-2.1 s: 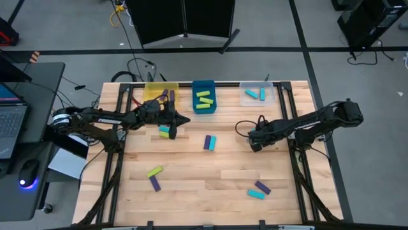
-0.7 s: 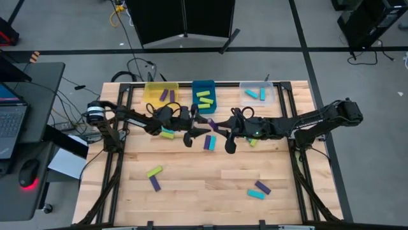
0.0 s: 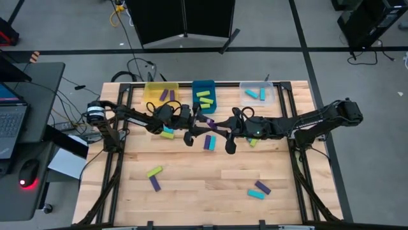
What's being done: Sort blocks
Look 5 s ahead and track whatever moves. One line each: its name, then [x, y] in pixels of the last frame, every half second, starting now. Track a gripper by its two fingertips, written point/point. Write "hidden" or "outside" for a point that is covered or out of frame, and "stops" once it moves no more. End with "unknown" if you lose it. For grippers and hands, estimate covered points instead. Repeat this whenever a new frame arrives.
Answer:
purple block: [212, 124] [212, 124] [199, 114] [178, 103] hidden [155, 95] [156, 95] [156, 95] hidden hidden [156, 95]
robot's left gripper: [214, 121]/[212, 129] [214, 122]/[213, 127] [207, 111]/[206, 116] [170, 96]/[172, 100] [155, 89]/[159, 92] [157, 92]/[160, 93] [157, 92]/[161, 94] [156, 91]/[162, 94] [168, 85]/[173, 89] [184, 99]/[187, 105] [194, 118]/[195, 125]
robot's right gripper: [213, 130]/[214, 125] [213, 130]/[215, 125] [216, 129]/[219, 121] [220, 124]/[220, 124] [221, 124]/[221, 124] [222, 125]/[222, 124] [222, 125]/[222, 125] [222, 129]/[222, 128] [223, 128]/[223, 128] [228, 134]/[228, 134] [228, 147]/[229, 144]

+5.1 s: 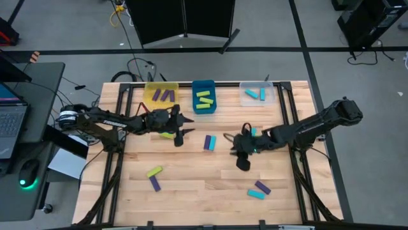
robot's left gripper: [195, 121]/[195, 129] [196, 130]/[196, 137] stops
robot's right gripper: [230, 155]/[231, 151] [246, 180]/[247, 174] [252, 200]/[254, 190] [253, 200]/[254, 189] [254, 200]/[255, 191] [255, 201]/[255, 194] [250, 196]/[250, 191] [235, 169]/[236, 164] [238, 109]/[241, 107] [243, 92]/[246, 90] [245, 94]/[248, 92]

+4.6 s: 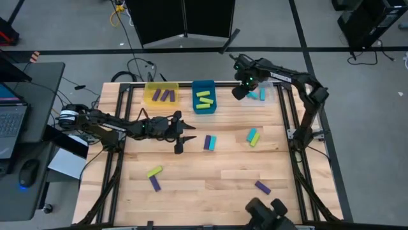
robot's left gripper: [196, 129]/[197, 137] [196, 129]/[197, 137] [196, 129]/[197, 137] [196, 129]/[196, 137] [194, 139]/[194, 140] [178, 152]/[178, 153] [161, 165]/[161, 166] [157, 163]/[159, 169] [156, 165]/[158, 172] [155, 168]/[157, 175] [159, 167]/[160, 171]
robot's right gripper: [243, 94]/[246, 91] [246, 93]/[249, 91] [244, 98]/[248, 96] [247, 97]/[252, 94] [248, 96]/[248, 95] [231, 119]/[231, 119] [223, 133]/[224, 132] stops

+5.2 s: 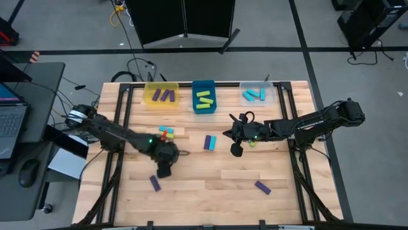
robot's left gripper: [167, 159]/[168, 163] [190, 122]/[190, 125] [207, 102]/[207, 106] [209, 103]/[209, 107] [207, 101]/[207, 104] [206, 96]/[206, 99] [200, 81]/[201, 85] [202, 91]/[202, 95] [203, 97]/[203, 100] [202, 94]/[203, 101] [205, 95]/[206, 101]

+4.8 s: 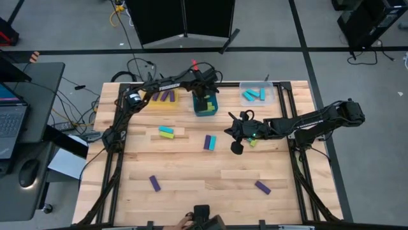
cyan block: [212, 143] [212, 143] [212, 143] [212, 143] [212, 143] [212, 143] [214, 143] [217, 143] [221, 143] stops
robot's left gripper: [203, 94]/[204, 102] [204, 97]/[205, 103] [195, 116]/[195, 122] [192, 125]/[193, 131] [188, 129]/[189, 135] [188, 136]/[188, 142] [187, 137]/[187, 144] [186, 139]/[186, 145] stops
robot's right gripper: [225, 132]/[225, 131] [224, 132]/[224, 132] [216, 140]/[216, 140] [212, 140]/[212, 140] [212, 139]/[212, 139] [208, 141]/[208, 139] [208, 144]/[205, 138] stops

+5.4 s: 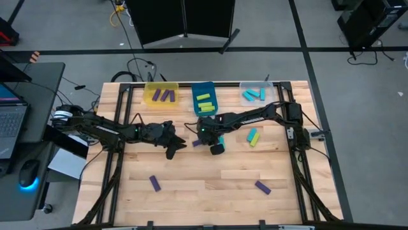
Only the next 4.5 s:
purple block: [199, 142] [198, 132] [201, 133] hidden hidden hidden [175, 99] [164, 95] stops
robot's left gripper: [186, 142]/[187, 146] [188, 136]/[190, 139] [192, 128]/[192, 134] [200, 133]/[200, 139] [201, 137]/[201, 139] [199, 131]/[200, 133] [179, 105]/[180, 107] [168, 90]/[170, 91] [166, 91]/[168, 92] [168, 92]/[172, 95]
robot's right gripper: [206, 144]/[205, 140] [206, 133]/[205, 129] [210, 134]/[209, 129] [208, 136]/[207, 131] [208, 136]/[206, 132] [208, 130]/[207, 125] [211, 121]/[211, 116] stops

